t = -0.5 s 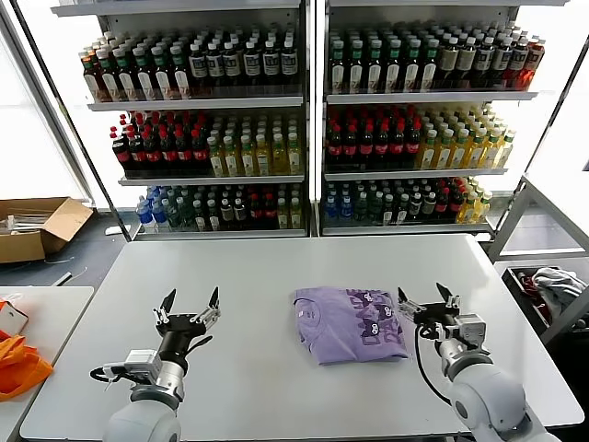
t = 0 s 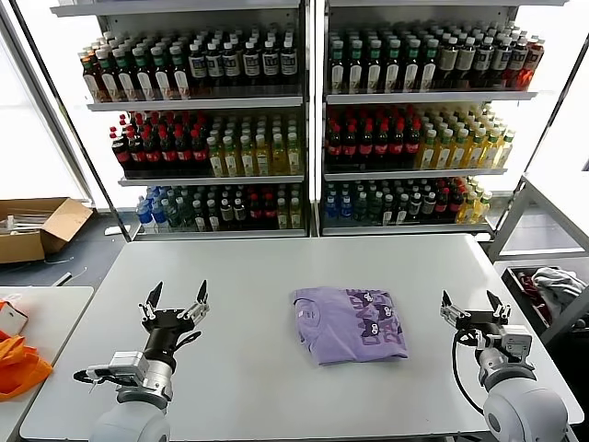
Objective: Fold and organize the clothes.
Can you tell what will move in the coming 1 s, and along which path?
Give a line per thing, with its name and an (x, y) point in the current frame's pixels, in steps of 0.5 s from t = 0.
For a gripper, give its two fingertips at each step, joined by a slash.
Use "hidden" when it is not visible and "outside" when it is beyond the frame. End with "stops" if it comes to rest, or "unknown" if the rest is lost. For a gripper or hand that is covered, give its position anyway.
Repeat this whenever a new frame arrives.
robot's left gripper: (161, 284)/(202, 282) (170, 287)/(211, 286) (194, 285)/(235, 288)
robot's right gripper: (489, 293)/(446, 292) (505, 300)/(461, 297) (523, 316)/(476, 310)

